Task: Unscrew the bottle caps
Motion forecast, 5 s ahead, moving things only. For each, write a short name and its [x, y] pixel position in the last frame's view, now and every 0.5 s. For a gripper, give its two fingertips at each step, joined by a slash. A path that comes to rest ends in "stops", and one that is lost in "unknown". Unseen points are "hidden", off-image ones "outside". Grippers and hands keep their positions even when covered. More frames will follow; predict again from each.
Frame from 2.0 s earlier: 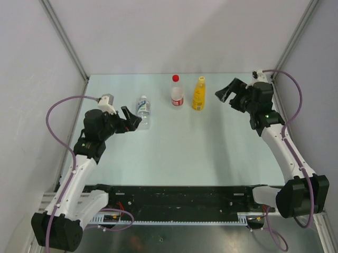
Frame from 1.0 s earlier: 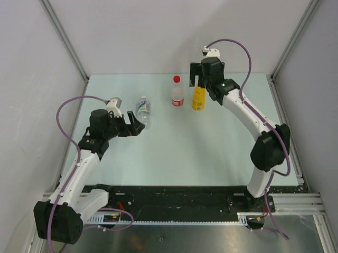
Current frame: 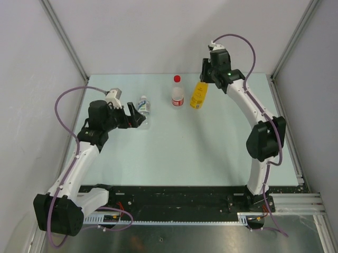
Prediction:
yellow juice bottle: [200, 93] [197, 76] [174, 98] [164, 109] [165, 107] [166, 105] [167, 103] [167, 104] [162, 102] stops
yellow bottle cap: hidden hidden hidden hidden hidden hidden [177, 80] [177, 83] [176, 86] stops
robot's left gripper: [130, 117]/[145, 117] [131, 101]/[146, 105] [143, 102]/[152, 113] [157, 110]/[163, 122] [163, 117]/[167, 127] [168, 123]/[173, 131] [161, 118]/[169, 126] [153, 116]/[165, 125] [145, 115]/[158, 123] stops
robot's right gripper: [202, 77]/[208, 77] [207, 60]/[213, 59] [181, 81]/[183, 80] [175, 84]/[176, 83] [175, 83]/[177, 83] [176, 86]/[178, 86] [179, 75]/[190, 73] [185, 70]/[198, 70] [181, 77]/[193, 80] [172, 83]/[181, 86] [172, 84]/[176, 85]

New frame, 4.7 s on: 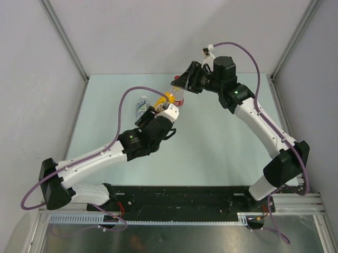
yellow juice bottle: [162, 103] [161, 103] [163, 104] [167, 107] [172, 115] [176, 128] [175, 121] [169, 112] stops
yellow bottle cap: [175, 86] [175, 87] [176, 87] [178, 87] [183, 92] [190, 100] [187, 93] [178, 89] [179, 94] [183, 98] [184, 99]
robot's left gripper: [145, 115]/[157, 123] [144, 115]/[156, 123] [147, 117]/[159, 125] [154, 118]/[166, 127] [166, 125]/[174, 137] [177, 139]/[177, 152] [177, 134]/[178, 147] [164, 124]/[172, 135] [153, 123]/[165, 133] [149, 122]/[161, 131] [150, 123]/[161, 131]
robot's right gripper: [172, 83]/[177, 85] [172, 83]/[175, 85] [172, 84]/[176, 84] [174, 83]/[177, 82] [180, 90]/[181, 86] [188, 102]/[187, 95] [188, 103]/[187, 90] [190, 95]/[192, 80] [188, 81]/[194, 78] [186, 86]/[195, 90] [182, 94]/[189, 98]

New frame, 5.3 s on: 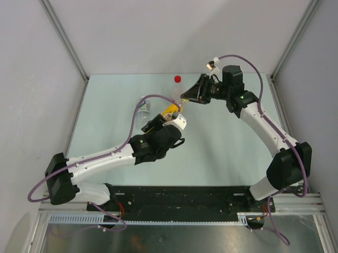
yellow juice bottle: [168, 113] [170, 114] [172, 116] [175, 124] [178, 132] [178, 129] [174, 122] stops
yellow bottle cap: [185, 100] [185, 99] [185, 97] [188, 101] [192, 104] [192, 104] [186, 100] [183, 101] [185, 105] [185, 106] [186, 107]
robot's left gripper: [150, 122]/[161, 131] [152, 123]/[163, 132] [158, 125]/[169, 135] [170, 134]/[176, 145] [178, 144]/[178, 156] [177, 139]/[179, 151] [169, 132]/[175, 144] [157, 128]/[167, 138] [152, 129]/[162, 139] stops
robot's right gripper: [182, 97]/[184, 98] [182, 97]/[184, 98] [181, 93]/[182, 93] [185, 98]/[185, 95] [190, 107]/[188, 102] [190, 107]/[187, 90] [190, 93]/[193, 81] [187, 88]/[194, 86] [181, 96]/[191, 98] [181, 105]/[187, 106] [182, 105]/[185, 106]

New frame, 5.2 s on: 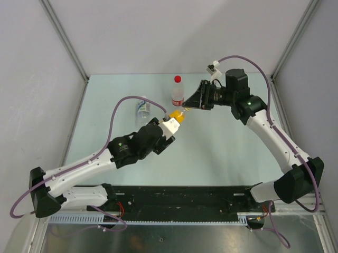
yellow juice bottle: [172, 121] [175, 126] [177, 134] [178, 137] [178, 132] [173, 120] [169, 116] [166, 116] stops
yellow bottle cap: [186, 108] [188, 108] [191, 110] [193, 111] [193, 110] [184, 100] [181, 101] [181, 103] stops
robot's left gripper: [155, 130]/[165, 140] [163, 134]/[171, 145] [173, 144]/[175, 156] [177, 147]/[176, 160] [175, 143]/[177, 155] [163, 130]/[171, 141] [153, 128]/[164, 138] [147, 126]/[158, 135] [147, 126]/[157, 135] [146, 126]/[157, 135] [149, 127]/[160, 137]
robot's right gripper: [183, 105]/[186, 105] [184, 104]/[187, 103] [187, 111]/[188, 107] [189, 114]/[188, 107] [191, 107]/[192, 92] [191, 96]/[197, 89] [188, 97]/[197, 96] [183, 100]/[192, 102] [180, 101]/[185, 104] [180, 102]/[181, 103] [180, 102]/[182, 102]

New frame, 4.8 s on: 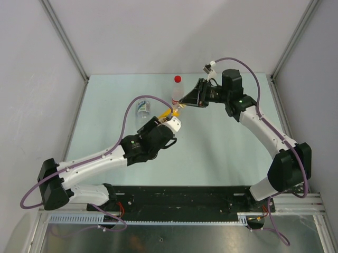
yellow juice bottle: [165, 116] [167, 120] [170, 130] [172, 137] [174, 143] [174, 140] [169, 130] [165, 123] [162, 119] stops
yellow bottle cap: [182, 105] [181, 105] [182, 108] [185, 112] [189, 114] [201, 89] [201, 89] [203, 111] [204, 127] [204, 130] [204, 130]
robot's left gripper: [147, 126]/[158, 136] [152, 129]/[163, 139] [162, 136]/[170, 148] [172, 147]/[175, 161] [175, 152]/[175, 165] [175, 149]/[175, 162] [168, 137]/[173, 150] [159, 126]/[168, 138] stops
robot's right gripper: [180, 102]/[182, 103] [179, 101]/[180, 101] [181, 108]/[180, 105] [184, 117]/[183, 113] [188, 117]/[186, 112] [199, 90]/[200, 87] [199, 89]/[201, 87] [196, 115]/[200, 115] [199, 123]/[210, 124] [199, 118]/[214, 119] [199, 106]/[212, 106]

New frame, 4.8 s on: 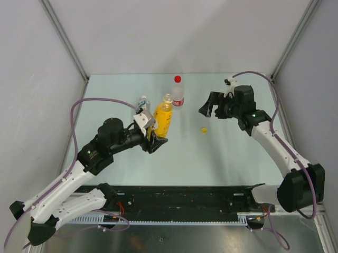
yellow juice bottle: [162, 119] [166, 123] [173, 125] [175, 126] [175, 127] [173, 131] [178, 131] [210, 120] [228, 103] [230, 99] [230, 99]
robot's left gripper: [159, 127]/[168, 139] [163, 131]/[170, 143] [170, 135]/[175, 147] [172, 135]/[177, 147] [172, 137]/[177, 148] [168, 130]/[176, 147] [158, 122]/[170, 138] [158, 121]/[171, 136] [164, 123]/[176, 137] [165, 121]/[178, 135] [166, 121]/[178, 135]
robot's right gripper: [200, 110]/[215, 111] [198, 101]/[206, 95] [189, 105]/[191, 94] [180, 111]/[181, 102] [178, 107]/[178, 104] [176, 108]/[177, 105] [180, 108]/[182, 105] [216, 99]/[221, 99] [234, 85]/[240, 85] stops

